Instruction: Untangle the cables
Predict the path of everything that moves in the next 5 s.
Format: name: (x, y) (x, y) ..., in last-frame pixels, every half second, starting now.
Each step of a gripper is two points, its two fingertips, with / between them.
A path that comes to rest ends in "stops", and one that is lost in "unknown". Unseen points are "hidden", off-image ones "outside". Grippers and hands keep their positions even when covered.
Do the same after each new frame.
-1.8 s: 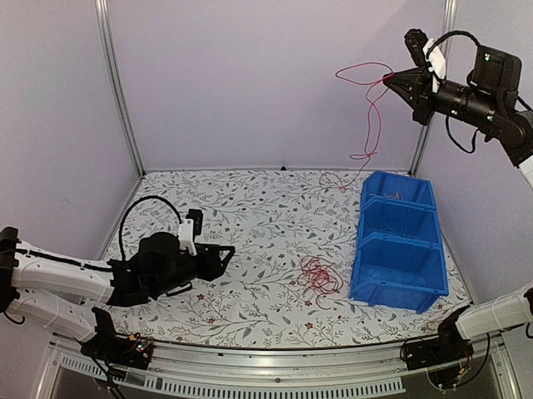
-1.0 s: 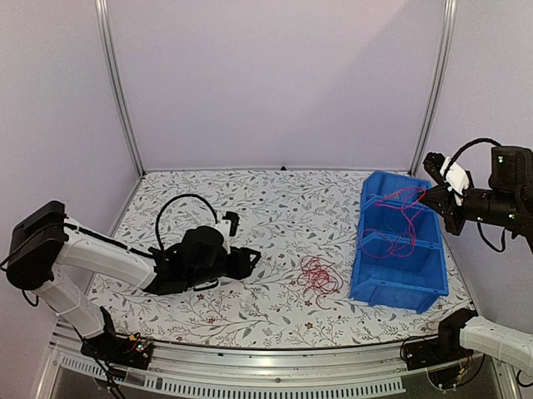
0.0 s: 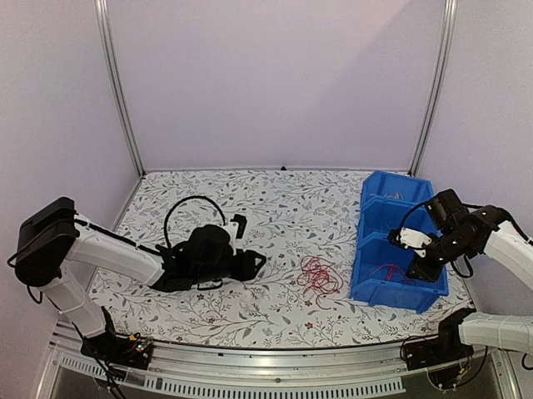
red cable: (319, 276) (319, 276) (319, 276) (319, 276) (319, 275) (294, 250) (274, 241) (264, 213) (246, 134) (202, 96) (202, 157)
red cable: (320, 280) (320, 280) (320, 280) (320, 280) (320, 280) (293, 263) (275, 258) (259, 252) (252, 269) (229, 261) (179, 287)
robot's left gripper: (250, 257)/(265, 259) (275, 262)/(287, 266) (307, 280)/(317, 283) (315, 276)/(321, 276) (312, 269)/(313, 270) (299, 220)/(299, 220) (278, 206)/(279, 206) (276, 163)/(276, 163) (248, 29)/(248, 29) outside (210, 73)/(210, 73)
robot's right gripper: (407, 275)/(413, 264) (403, 249)/(408, 232) (369, 245)/(373, 231) (358, 252)/(362, 239) (355, 251)/(359, 238) (348, 257)/(351, 241) (310, 233)/(310, 214) (265, 256)/(263, 247) (262, 274)/(263, 273) (264, 281)/(264, 281) (276, 253)/(279, 241)

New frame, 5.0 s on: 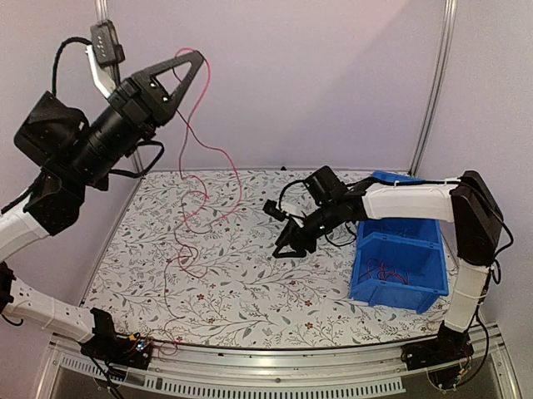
red cable: (202, 154) (208, 195) (199, 216) (183, 217) (146, 192) (73, 128) (126, 154) (214, 207) (222, 239) (228, 238) (249, 233)
red cable: (177, 287) (199, 297) (197, 308) (192, 308) (208, 295) (263, 261) (275, 251) (270, 253) stops
robot's left gripper: (201, 55)/(201, 55) (189, 126)/(189, 126) (183, 170)/(184, 170) (165, 165)/(166, 165) (163, 165)/(163, 165) (58, 27)/(58, 26) (113, 56)/(113, 56) (189, 151)/(190, 151) (215, 182)/(216, 182) (234, 186)/(234, 186) (239, 184)/(240, 184)
robot's right gripper: (275, 255)/(278, 245) (280, 272)/(281, 258) (234, 310)/(232, 291) (211, 319)/(213, 302) (209, 312)/(209, 312) (287, 260)/(287, 260) (291, 258)/(296, 250) (296, 210)/(302, 193) (259, 186)/(262, 169) (237, 208)/(239, 194) (237, 202)/(237, 202)

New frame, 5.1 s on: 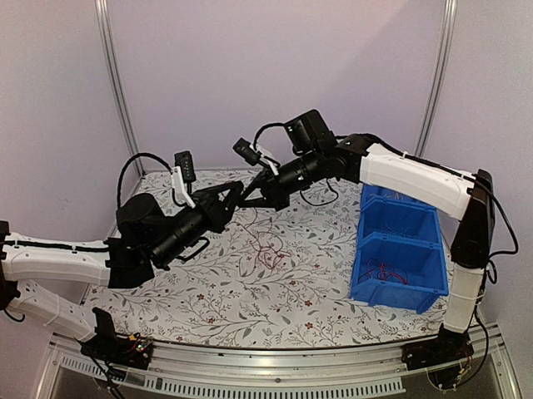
red cable: (252, 233) (277, 219) (338, 229) (400, 238) (394, 265) (389, 271) stops
red cable: (270, 253) (270, 253) (270, 253) (270, 253) (270, 253) (270, 253) (270, 253) (270, 253) (270, 253) (280, 229) (303, 178)
robot's left gripper: (237, 184)/(242, 184) (230, 202)/(247, 201) (227, 218)/(244, 217) (222, 220)/(239, 218) (226, 225)/(242, 223) (229, 226)/(245, 226) (243, 242)/(256, 242) (254, 239)/(268, 238) (255, 244)/(265, 243) (258, 241)/(269, 239) (269, 247)/(270, 247)
robot's right gripper: (239, 204)/(239, 204) (296, 169)/(296, 168) (375, 157)/(375, 157) (412, 212)/(412, 212) (406, 261)/(407, 260) (405, 278)/(412, 255) (396, 230)/(401, 206) (321, 252)/(324, 234) (286, 260)/(289, 248) (285, 254)/(285, 253) (305, 181)/(305, 181)

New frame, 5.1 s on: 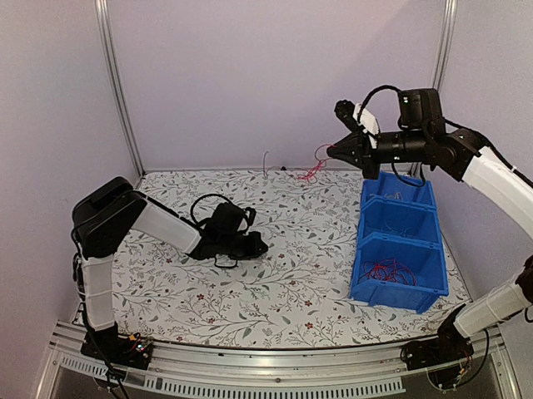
red cable: (307, 168) (325, 169) (321, 213) (316, 224) (319, 225) (321, 226) stops
robot's left gripper: (265, 248)/(266, 248) (251, 247)/(257, 246) (268, 223)/(284, 233) (290, 228)/(305, 245) (308, 220)/(322, 233) (328, 214)/(335, 220) (319, 211)/(327, 217) (318, 213)/(327, 219) (318, 214)/(330, 223) (320, 218)/(332, 228) (322, 195)/(329, 198)
robot's right gripper: (328, 153)/(328, 153) (351, 149)/(351, 149) (341, 197)/(341, 197) (334, 210)/(334, 210) (333, 215)/(333, 215) stops

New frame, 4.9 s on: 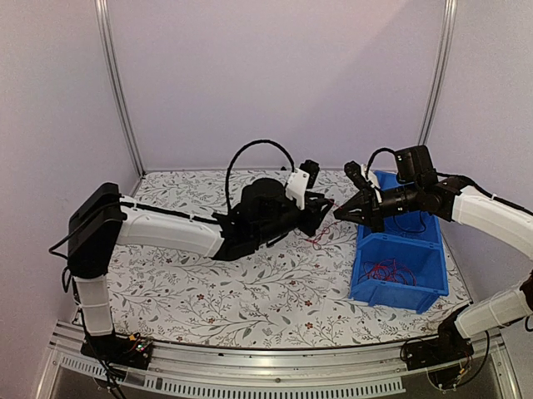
red cable: (322, 229) (330, 224) (340, 227) (341, 223) (339, 220) (336, 211) (342, 200) (351, 202) (353, 215) (365, 232) (387, 271)
robot's left gripper: (322, 197)/(331, 201) (297, 206)/(303, 207) (281, 209)/(297, 214) (323, 214)/(341, 226) (331, 219)/(344, 228) (308, 189)/(320, 191) (286, 214)/(287, 214) (265, 209)/(276, 212) (308, 194)/(324, 209) (288, 209)/(306, 223) (277, 215)/(295, 227)
robot's right gripper: (336, 215)/(336, 215) (350, 207)/(350, 207) (361, 207)/(361, 207) (357, 205)/(357, 205) (356, 206)/(356, 206) (358, 202)/(358, 202) (370, 182)/(370, 182) (375, 179)/(375, 179) (370, 181)/(370, 181) (394, 205)/(394, 205) (412, 273)/(414, 259)

